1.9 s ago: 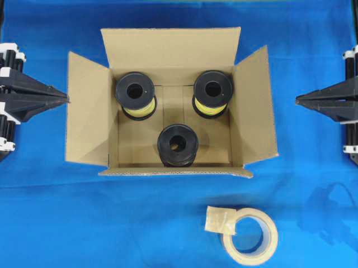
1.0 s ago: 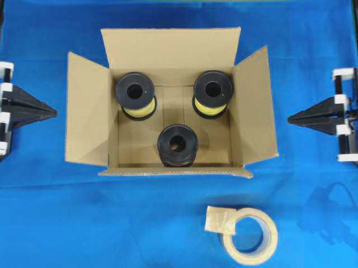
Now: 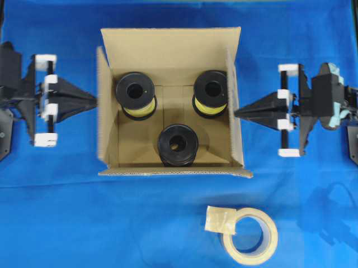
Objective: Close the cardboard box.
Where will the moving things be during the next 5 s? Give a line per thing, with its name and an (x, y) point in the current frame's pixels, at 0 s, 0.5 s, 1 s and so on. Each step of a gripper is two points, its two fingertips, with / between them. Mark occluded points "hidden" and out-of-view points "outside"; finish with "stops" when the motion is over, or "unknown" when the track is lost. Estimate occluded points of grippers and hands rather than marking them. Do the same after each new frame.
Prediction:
robot's left gripper: (97, 102)/(97, 104) (138, 94)/(139, 97) (148, 99)/(148, 101) (177, 87)/(178, 89) (191, 67)/(191, 69) stops
robot's right gripper: (239, 116)/(239, 112) (209, 106)/(209, 102) (204, 109)/(205, 105) (204, 109)/(204, 105) (204, 108)/(204, 105) (204, 108)/(204, 105) (210, 113)/(210, 108) (253, 184)/(251, 179) (245, 223)/(242, 218) (234, 170)/(233, 165) (227, 134)/(227, 129)

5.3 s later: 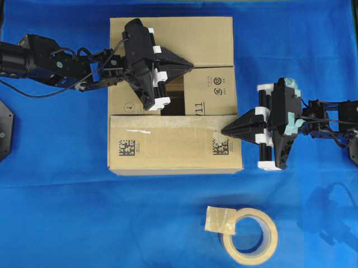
cardboard box: (173, 96) (173, 96) (173, 96) (173, 96) (173, 98) (174, 111) (175, 120) stops
robot's left gripper: (191, 66)/(192, 68) (193, 49)/(193, 52) outside outside (162, 7)/(162, 9) (161, 35)/(161, 38) (158, 89)/(158, 91) (148, 101)/(149, 103) (151, 101)/(152, 103) (150, 106)/(150, 108) (132, 111)/(132, 113)
robot's right gripper: (226, 134)/(226, 130) (225, 134)/(225, 130) (225, 134)/(225, 130) (224, 134)/(225, 129) (224, 133)/(224, 129) (224, 133)/(224, 129) (224, 132)/(224, 128) (223, 123)/(223, 119) (223, 111)/(223, 107) stops

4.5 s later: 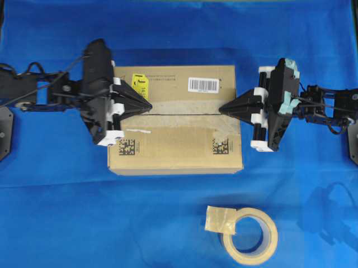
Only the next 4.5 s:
robot's left gripper: (150, 107)/(150, 109) (131, 111)/(131, 113) (128, 116)/(128, 118) stops

